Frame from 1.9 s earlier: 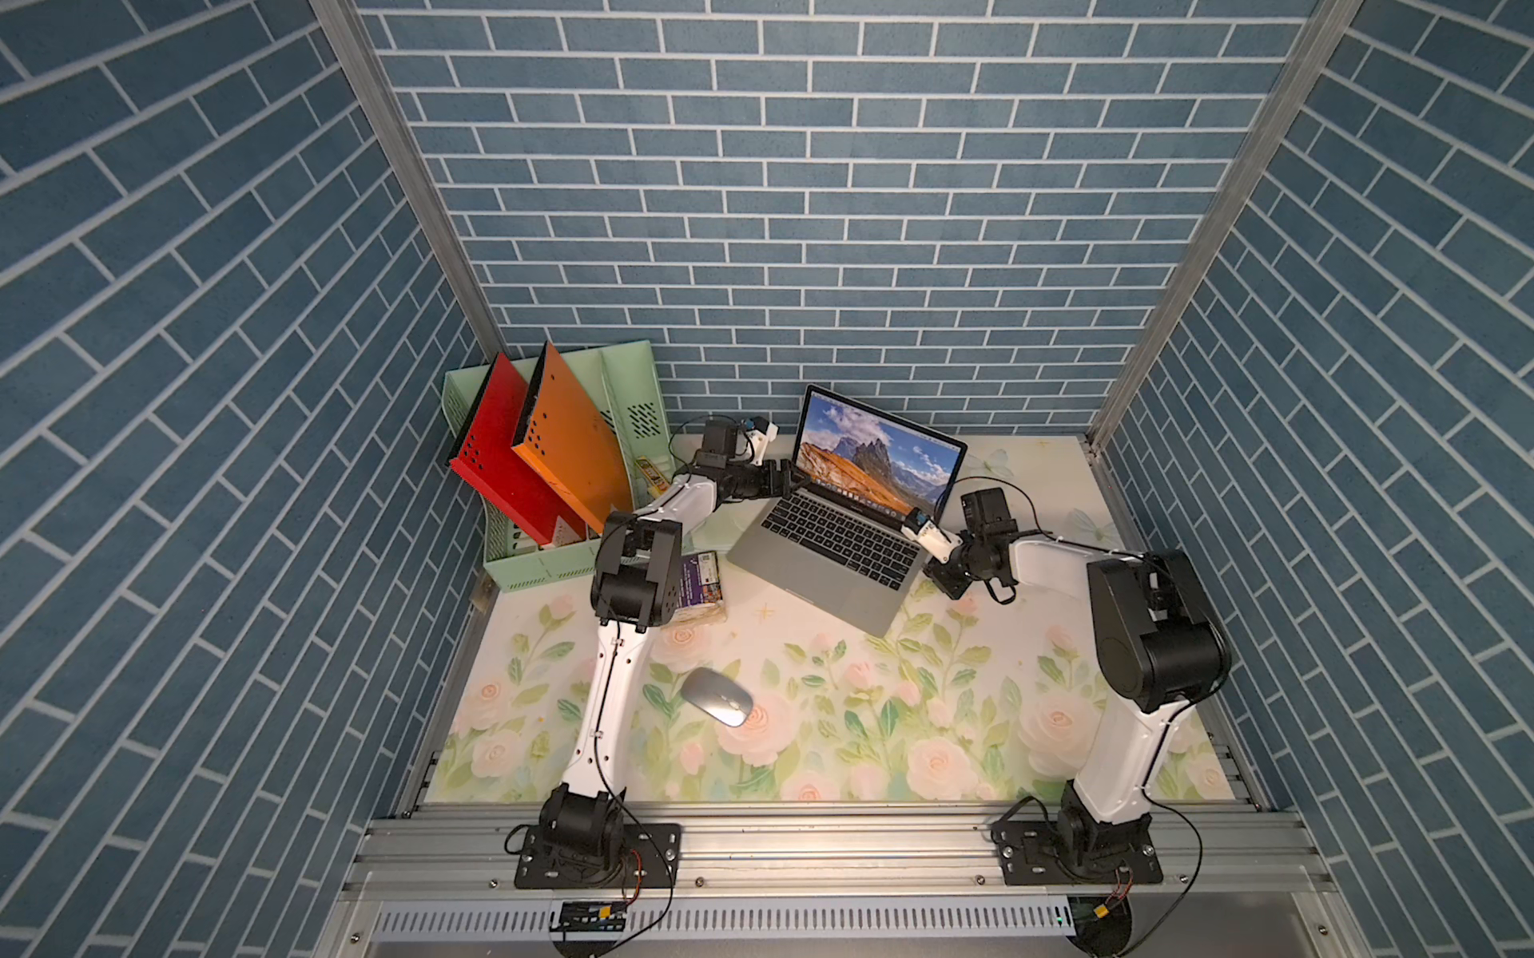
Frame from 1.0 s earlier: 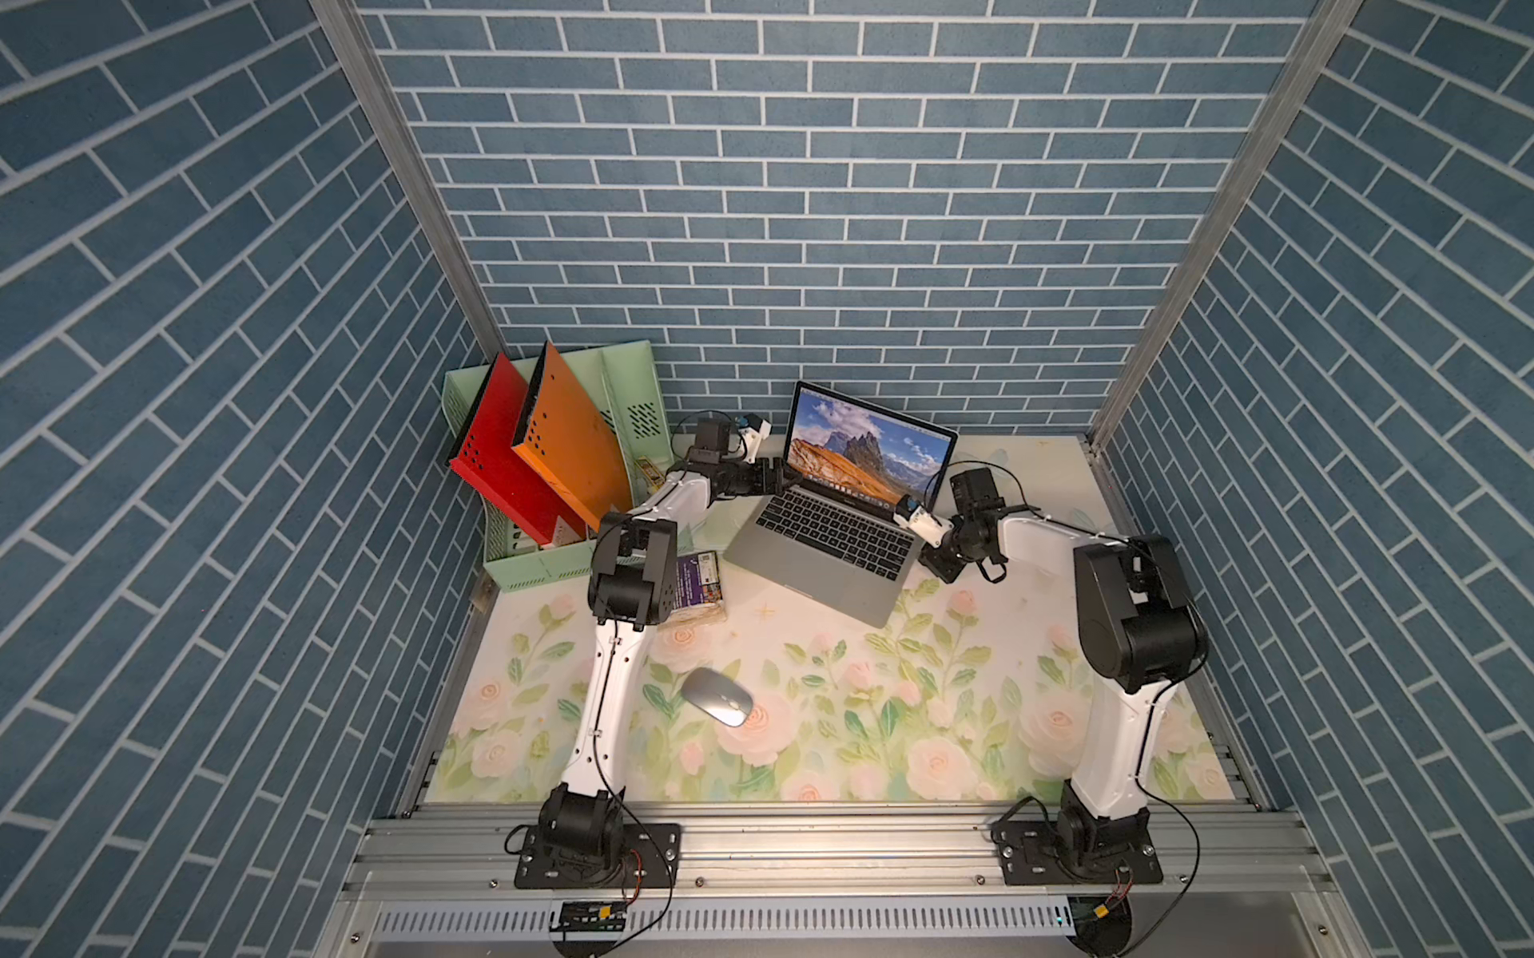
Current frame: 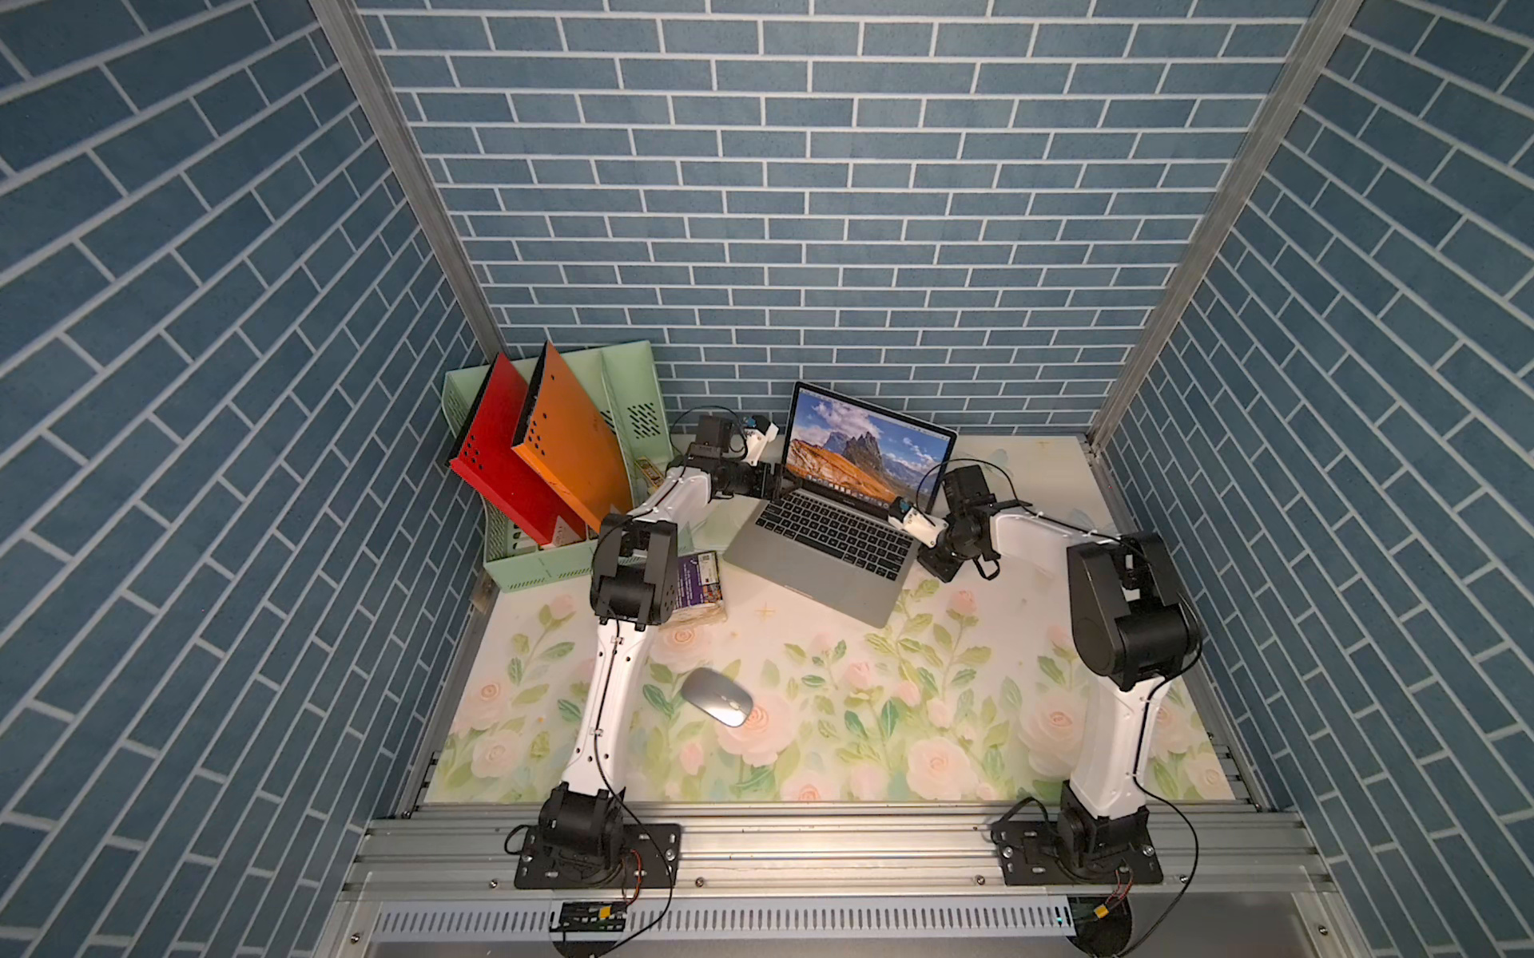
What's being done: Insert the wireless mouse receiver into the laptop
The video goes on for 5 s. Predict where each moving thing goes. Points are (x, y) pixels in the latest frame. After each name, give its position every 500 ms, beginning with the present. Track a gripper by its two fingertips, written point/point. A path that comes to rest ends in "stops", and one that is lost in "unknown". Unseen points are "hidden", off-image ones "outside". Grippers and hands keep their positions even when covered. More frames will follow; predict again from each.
open silver laptop: (839, 503) (839, 503) (839, 503) (839, 503) (839, 503) (839, 503) (837, 508) (834, 517) (831, 544) (832, 567) (836, 572)
robot's left gripper: (778, 481)/(802, 485) (778, 482)/(801, 491) (778, 484)/(800, 495) (778, 484)/(800, 495) (778, 484)/(799, 495) (777, 485)/(798, 496) (777, 485)/(798, 496) (780, 487)/(800, 497) (779, 506)/(797, 519) (794, 522)/(809, 535) (796, 521)/(813, 531)
robot's right gripper: (917, 561)/(921, 556) (918, 561)/(922, 556) (919, 560)/(922, 555) (919, 561)/(922, 555) (919, 559)/(922, 554) (920, 557)/(923, 551) (919, 557)/(922, 552) (907, 585)/(910, 579) (892, 625)/(897, 620) (894, 666)/(900, 662) (892, 678)/(898, 674)

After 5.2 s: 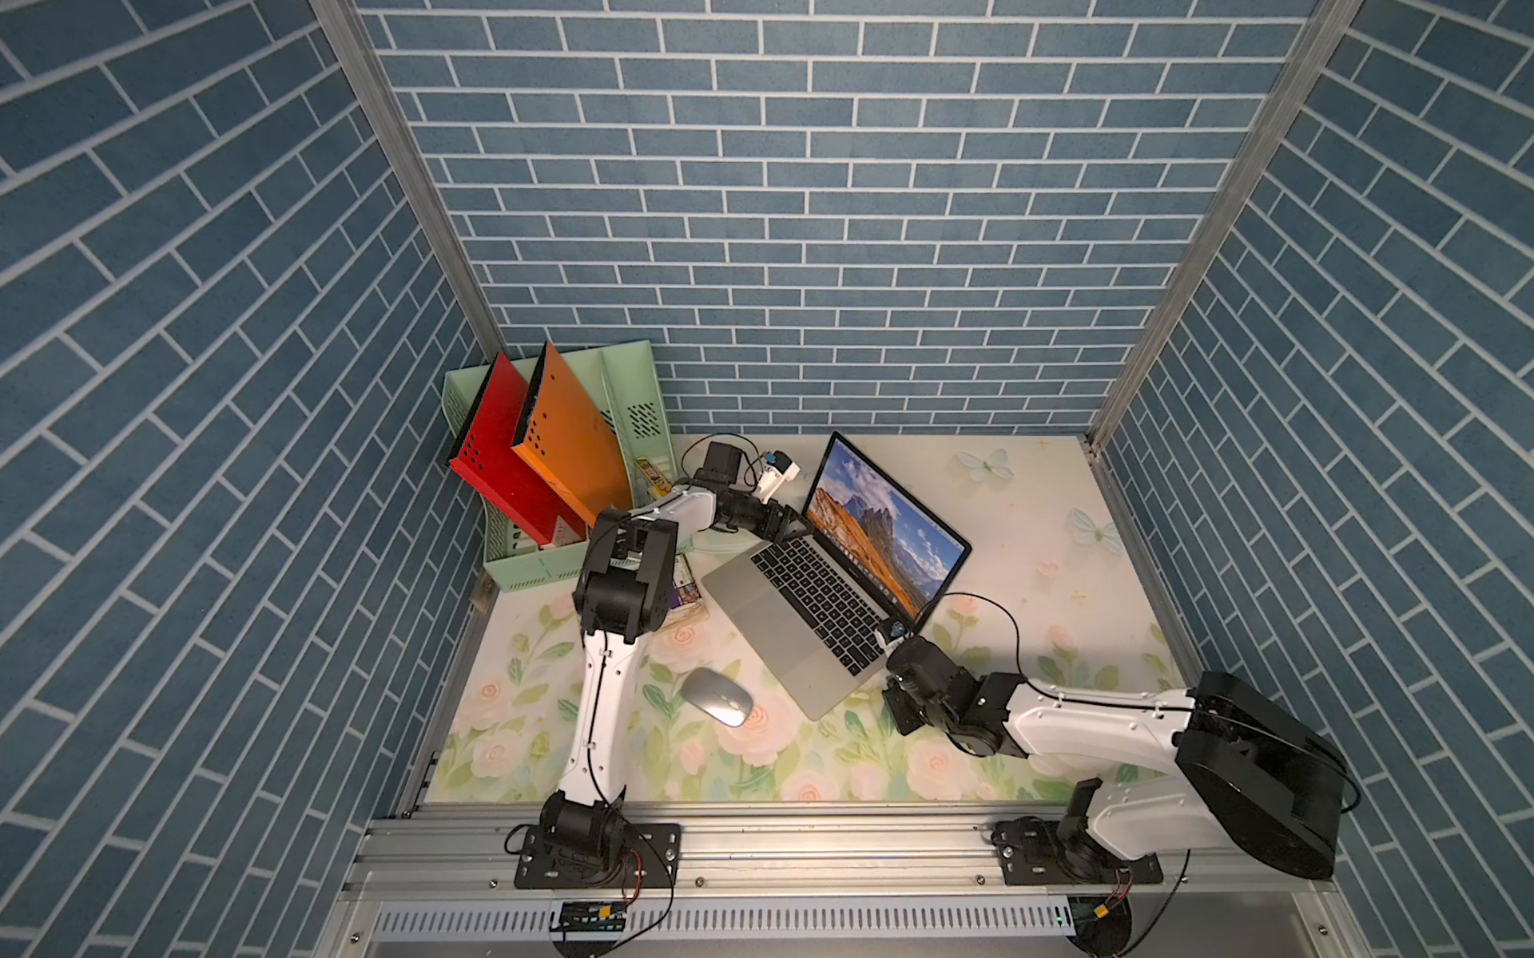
robot's right gripper: (891, 686)/(898, 683) (906, 673)/(913, 669) (899, 669)/(905, 665) (896, 668)/(903, 664) (896, 669)/(902, 665) (898, 666)/(904, 661) (896, 671)/(912, 661) (871, 683)/(900, 681) (875, 708)/(897, 709) stops

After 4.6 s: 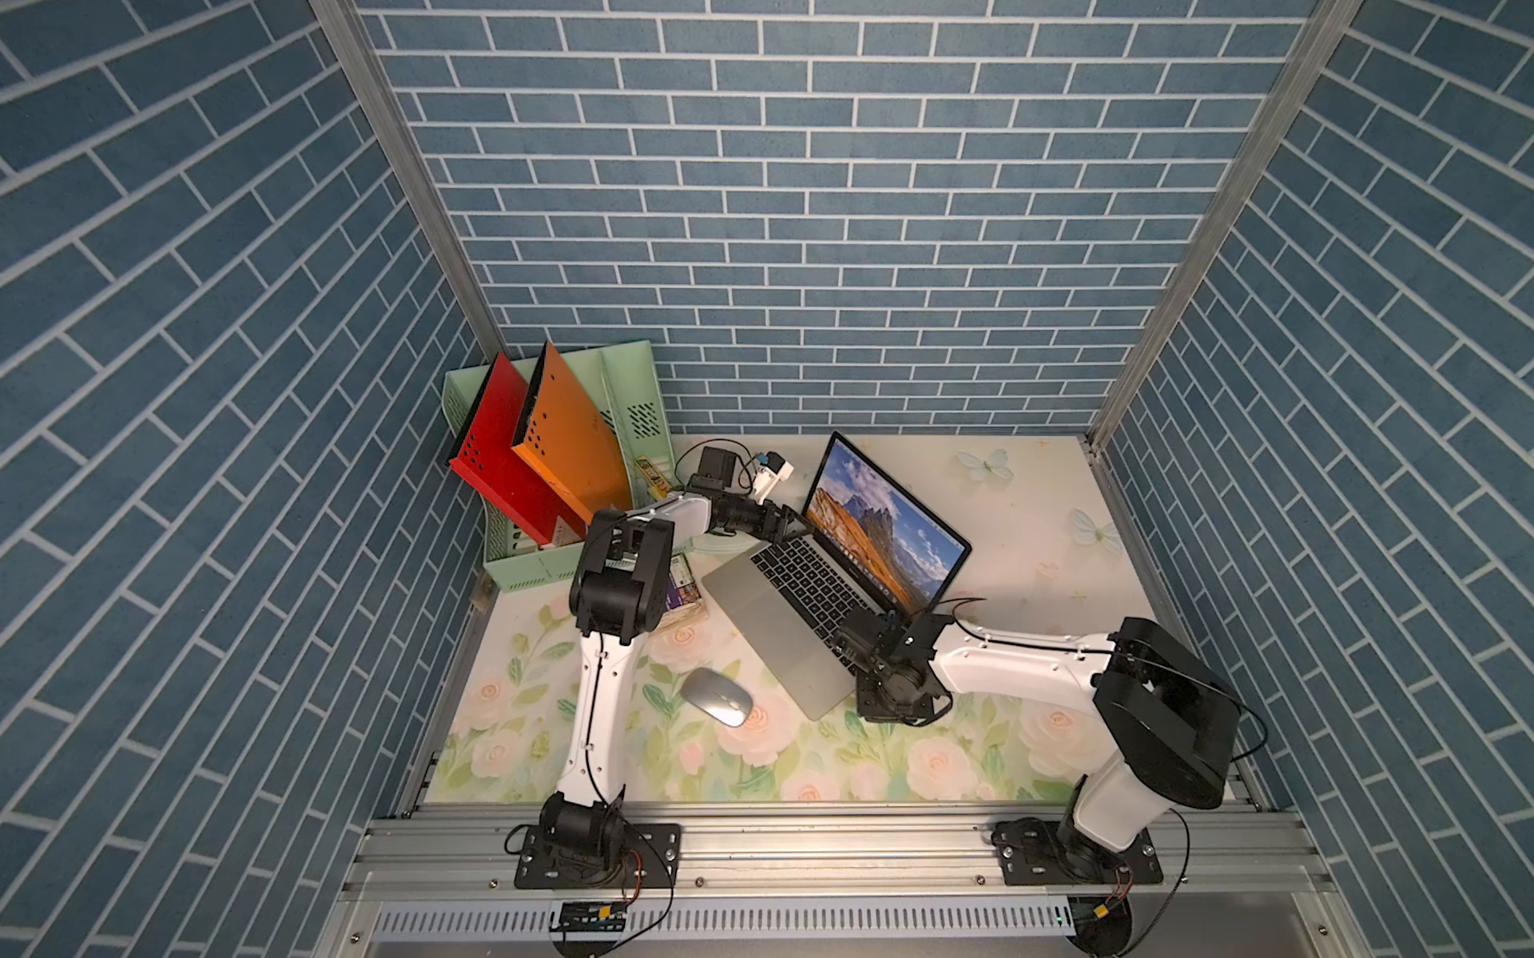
robot's right gripper: (875, 711)/(889, 711) (882, 709)/(891, 707) (907, 656)/(913, 650) (903, 672)/(907, 665) (900, 670)/(905, 664) (899, 668)/(904, 662) (900, 668)/(905, 661) (904, 663)/(909, 657) (906, 660)/(912, 654) stops

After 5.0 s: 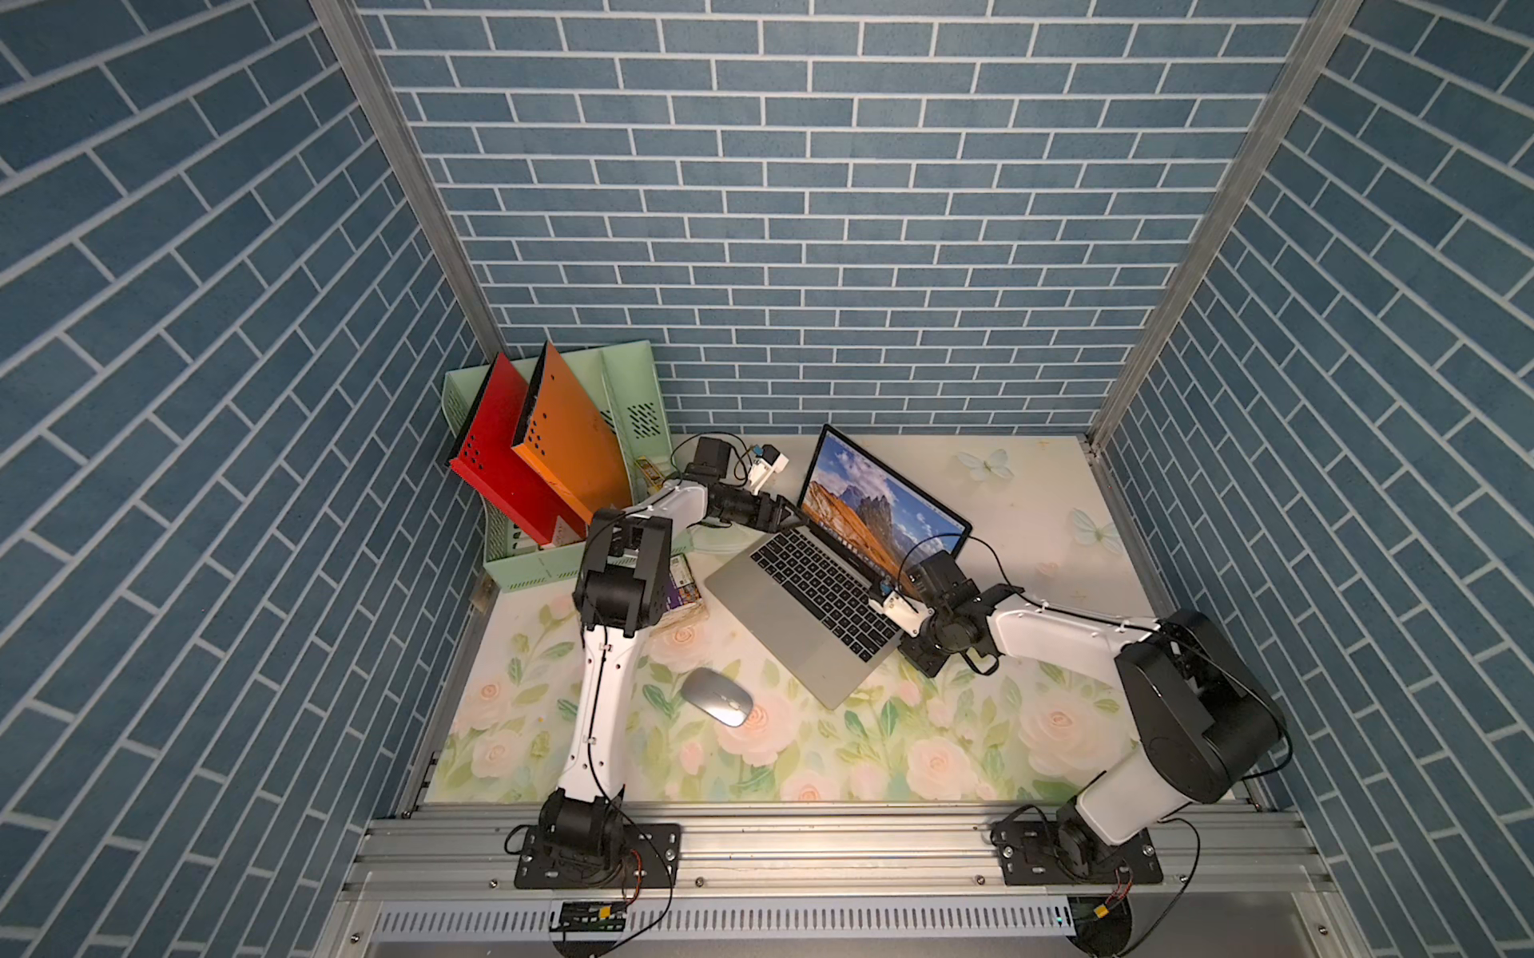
robot's right gripper: (907, 649)/(911, 643) (904, 650)/(909, 644) (900, 643)/(905, 637) (894, 635)/(897, 628) (890, 627)/(894, 621) (887, 623)/(891, 616) (885, 621)/(889, 616) (884, 607)/(900, 589) (886, 590)/(920, 590) (865, 622)/(897, 633) (859, 610)/(890, 618)

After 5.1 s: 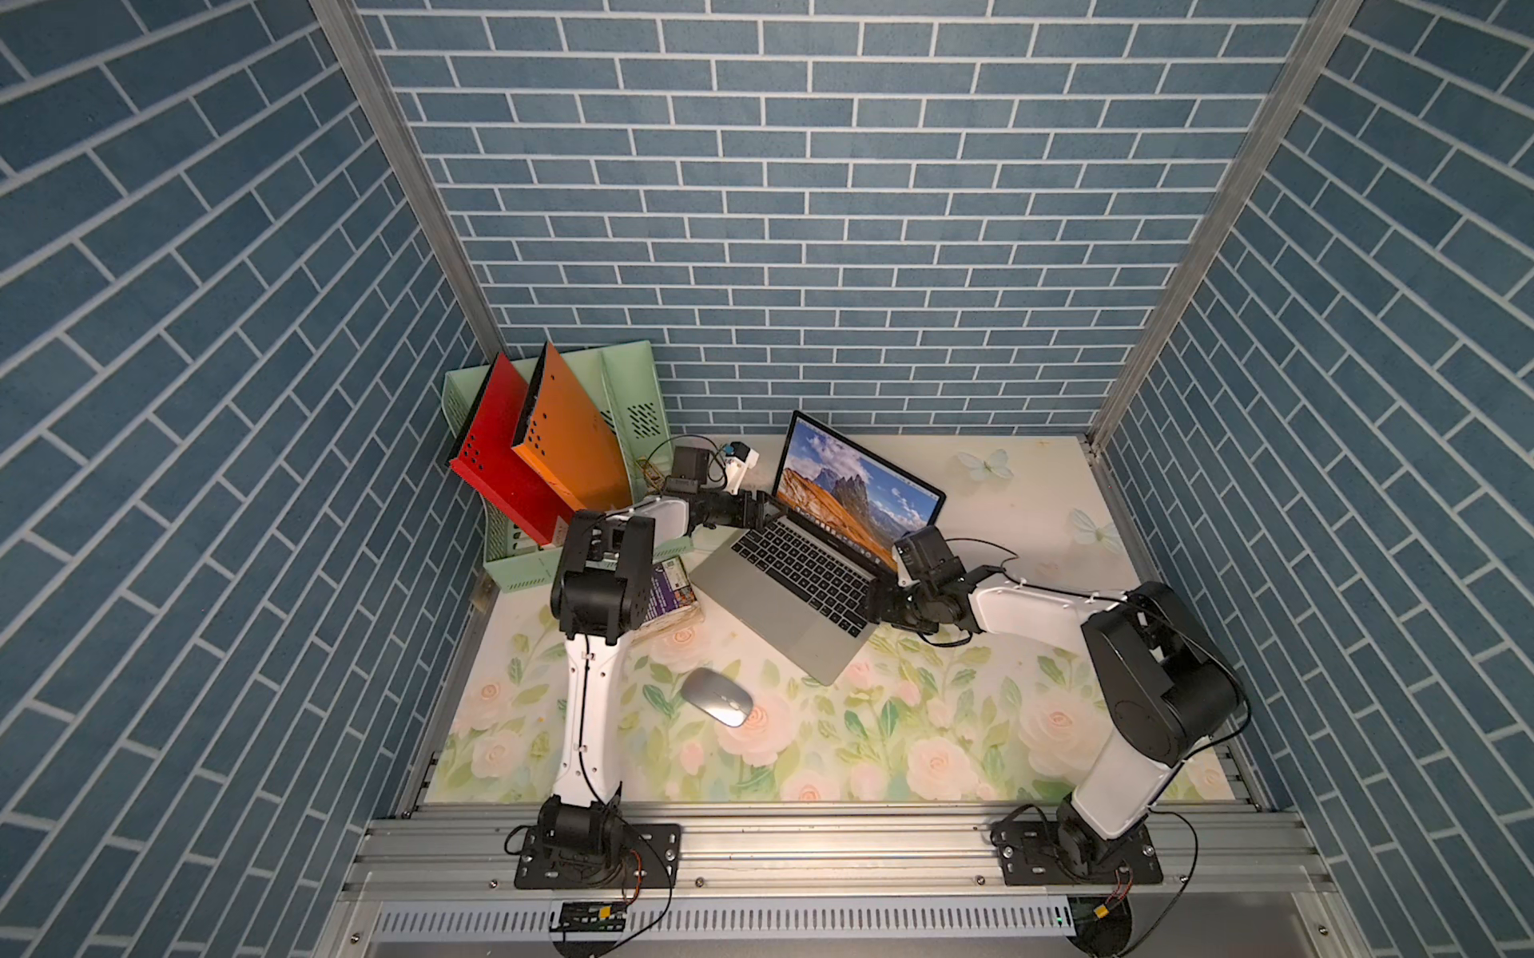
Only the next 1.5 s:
open silver laptop: (817, 546) (841, 565) stops
robot's left gripper: (762, 509)/(786, 511) (758, 548)/(784, 544) (708, 546)/(756, 541) (567, 612)/(630, 592)
robot's right gripper: (861, 607)/(895, 615) (895, 585)/(928, 589) (962, 569)/(1019, 579) (1021, 572)/(1085, 581)

